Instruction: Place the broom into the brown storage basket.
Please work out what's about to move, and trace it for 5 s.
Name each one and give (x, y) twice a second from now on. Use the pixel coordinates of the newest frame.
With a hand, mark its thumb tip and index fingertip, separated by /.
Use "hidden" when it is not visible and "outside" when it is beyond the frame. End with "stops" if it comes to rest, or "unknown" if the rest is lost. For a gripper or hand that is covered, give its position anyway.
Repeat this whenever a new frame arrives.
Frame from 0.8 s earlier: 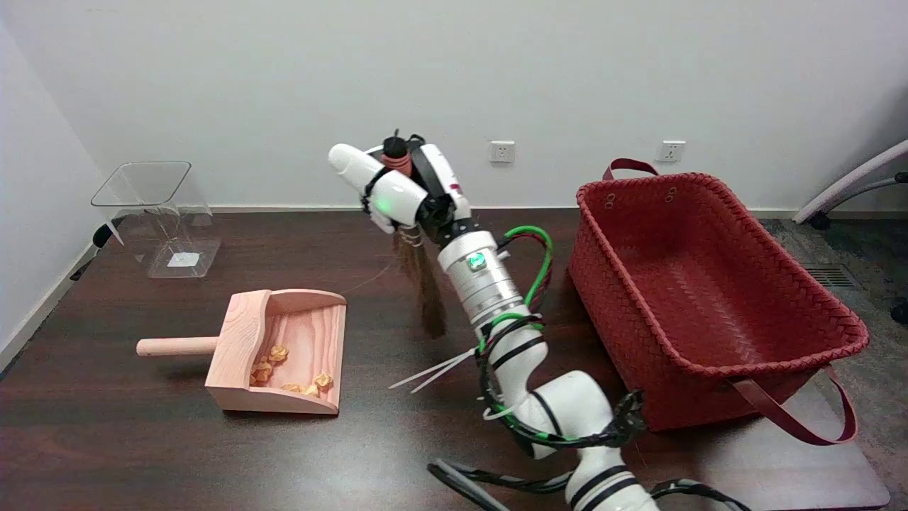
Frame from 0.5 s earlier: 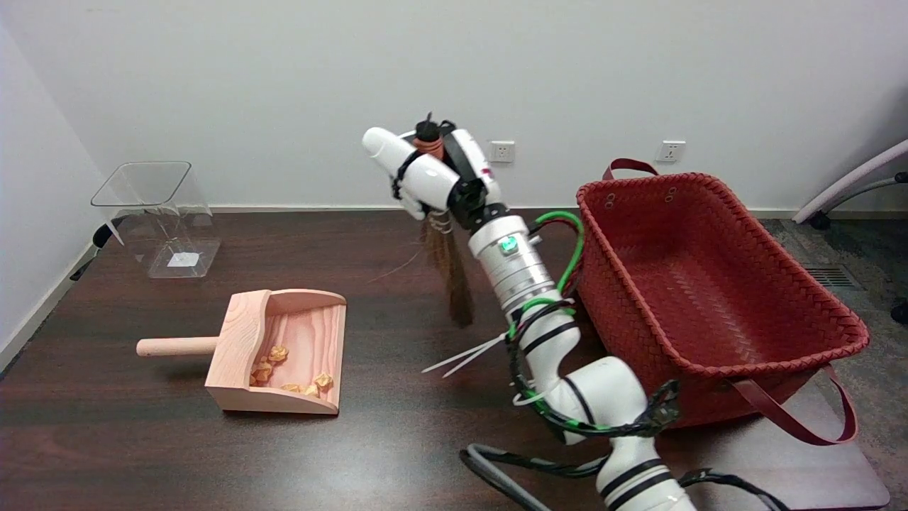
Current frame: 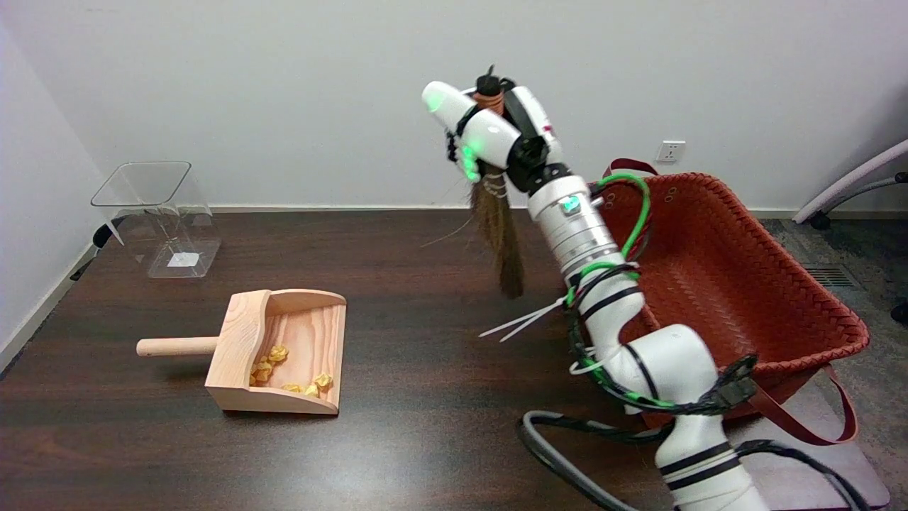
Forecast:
brown straw broom: (495, 190) (546, 153) (606, 127) (669, 112) (696, 135) (696, 162) (666, 196) (634, 230) (627, 243) (644, 285) (643, 282)
white robot hand: (433, 95)/(461, 111) (497, 49)/(522, 68) (570, 17)/(588, 37) (643, 2)/(656, 23) (674, 23)/(688, 49) (667, 59)/(684, 83) (620, 106)/(640, 125) (577, 150)/(599, 163) (559, 173)/(582, 177) (555, 185)/(548, 155) (569, 170)/(564, 142)

